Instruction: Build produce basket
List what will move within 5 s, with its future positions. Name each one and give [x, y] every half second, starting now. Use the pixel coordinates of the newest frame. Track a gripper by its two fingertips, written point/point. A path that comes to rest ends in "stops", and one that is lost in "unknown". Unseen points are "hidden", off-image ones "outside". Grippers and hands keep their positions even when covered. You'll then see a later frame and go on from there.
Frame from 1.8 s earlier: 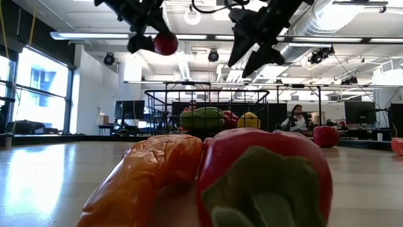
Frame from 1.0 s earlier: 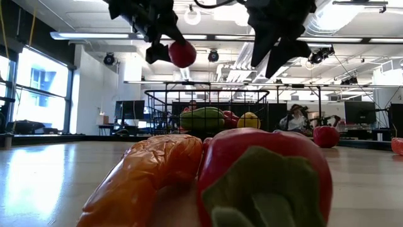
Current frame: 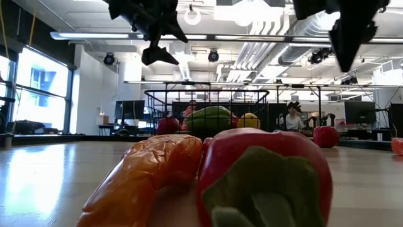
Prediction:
purple eggplant: hidden hidden hidden hidden hidden hidden hidden [276, 65] [260, 67] [244, 68] [241, 69]
robot's left gripper: [178, 63]/[187, 42] [178, 62]/[187, 42] [178, 62]/[187, 42] [178, 63]/[187, 42] [178, 63]/[187, 42] [175, 65]/[183, 45] [172, 69]/[179, 54] [166, 73]/[173, 59] [159, 75]/[170, 59] [155, 70]/[171, 50] [144, 58]/[167, 33]
robot's right gripper: [345, 57]/[345, 71] outside outside outside outside outside [292, 88]/[296, 92] [231, 45]/[235, 49] [219, 43]/[222, 46] [221, 49]/[225, 52] [222, 51]/[226, 54]

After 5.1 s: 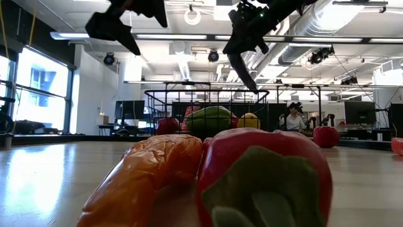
purple eggplant: [241, 69] [241, 69] [241, 70] [235, 97] [232, 118] stops
orange carrot: [142, 180] [142, 180] [142, 180] [142, 180] [142, 180] [142, 180] [142, 180] [143, 180] [119, 180] [87, 171] [87, 138]
robot's left gripper: [141, 55]/[165, 30] [124, 42]/[156, 12] [113, 33]/outside [116, 38]/outside [118, 48]/outside [113, 100]/[162, 49] [126, 123]/[178, 75] [133, 141]/[187, 97] [127, 180]/[187, 146] [97, 189]/[138, 176] [108, 171]/[119, 166]
robot's right gripper: [224, 52]/[228, 55] [224, 53]/[228, 56] [224, 52]/[227, 55] [221, 50]/[226, 55] [219, 46]/[228, 54] stops

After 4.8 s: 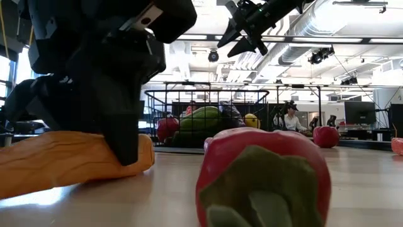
orange carrot: [71, 161] [111, 102] [163, 66] [176, 70] [179, 77] [183, 100] [183, 108] [184, 112] [184, 115] stops
robot's left gripper: [98, 188]/[120, 182] [136, 123]/[147, 118] [180, 66]/[187, 61] [181, 71]/[186, 69] [185, 76]/[189, 73] [184, 79]/[191, 75] [183, 80]/[193, 73] [184, 79]/[194, 72] [180, 68]/[189, 60] stops
robot's right gripper: [219, 46]/[227, 55] [216, 42]/[223, 51] [218, 45]/[226, 52] [218, 45]/[227, 52] [221, 50]/[230, 58] [229, 61]/[246, 71] [243, 73]/[264, 81] [265, 87]/[289, 90] [291, 97]/[317, 96] [301, 113]/[329, 112] [308, 128]/[337, 128]

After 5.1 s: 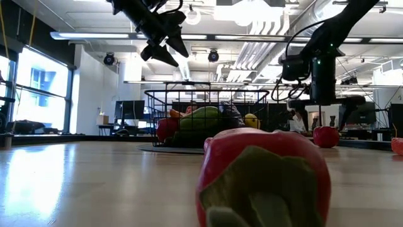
red bell pepper: [326, 137] [322, 132] [292, 106] [258, 71] [240, 82] [221, 92] [217, 96] [216, 99] stops
robot's left gripper: [178, 65]/[187, 57] [178, 65]/[187, 57] [175, 60]/[184, 52] [167, 62]/[175, 54] [165, 61]/[172, 53] [162, 58]/[169, 51] [163, 51]/[168, 41] [156, 44]/[161, 29] [147, 48]/[153, 34] [148, 48]/[154, 36] [145, 49]/[152, 37]
robot's right gripper: [308, 131]/[337, 131] [315, 137]/[335, 138] [283, 106]/[298, 109] [246, 61]/[259, 68] [225, 60]/[238, 69] [214, 65]/[232, 77] [208, 57]/[229, 73] [202, 27]/[222, 51] [244, 22]/[260, 55] [354, 20]/[344, 58] outside

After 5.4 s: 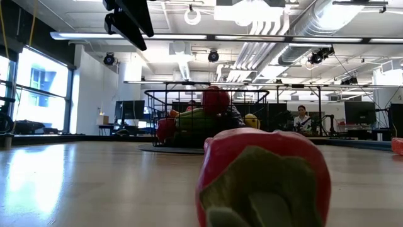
green cucumber: hidden hidden hidden [372, 96] [295, 76] [231, 61] [220, 63] [224, 68] [229, 90] [227, 106] [225, 112]
robot's left gripper: [145, 50]/[152, 37] [145, 49]/[152, 37] [146, 50]/[152, 38] [146, 50]/[152, 38] [149, 50]/[154, 43] [150, 52]/[155, 44] [149, 52]/[154, 44] [148, 52]/[155, 43] [148, 52]/[156, 43] [148, 52]/[155, 43] [154, 35]/[149, 18]
robot's right gripper: outside outside outside outside [271, 72]/[276, 82] [214, 52]/[218, 59] [211, 56]/[215, 61] [218, 64]/[221, 67] [219, 67]/[227, 72] [216, 63]/[227, 73] [207, 49]/[221, 63]

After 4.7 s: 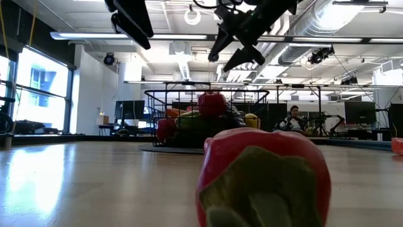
red chili pepper with green stem: [263, 183] [263, 183] [263, 183] [263, 183] [263, 183] [263, 183] [263, 183] [263, 183] [263, 183] [268, 183] [277, 182]
robot's left gripper: [149, 49]/[152, 38] [152, 25]/[142, 4] [119, 26]/outside [113, 22]/outside [130, 22]/[112, 5] outside [204, 22]/[155, 20] [219, 58]/[156, 59] [238, 80]/[171, 89] [246, 138]/[179, 153] [234, 174]/[181, 185]
robot's right gripper: [211, 57]/[223, 69] [204, 38]/[219, 56] outside/[234, 22] [288, 47]/[317, 65] [322, 77]/[358, 83] [320, 83]/[358, 88] [313, 85]/[347, 89] [310, 85]/[345, 89] [306, 84]/[341, 89] [303, 83]/[338, 89] [302, 82]/[337, 89]

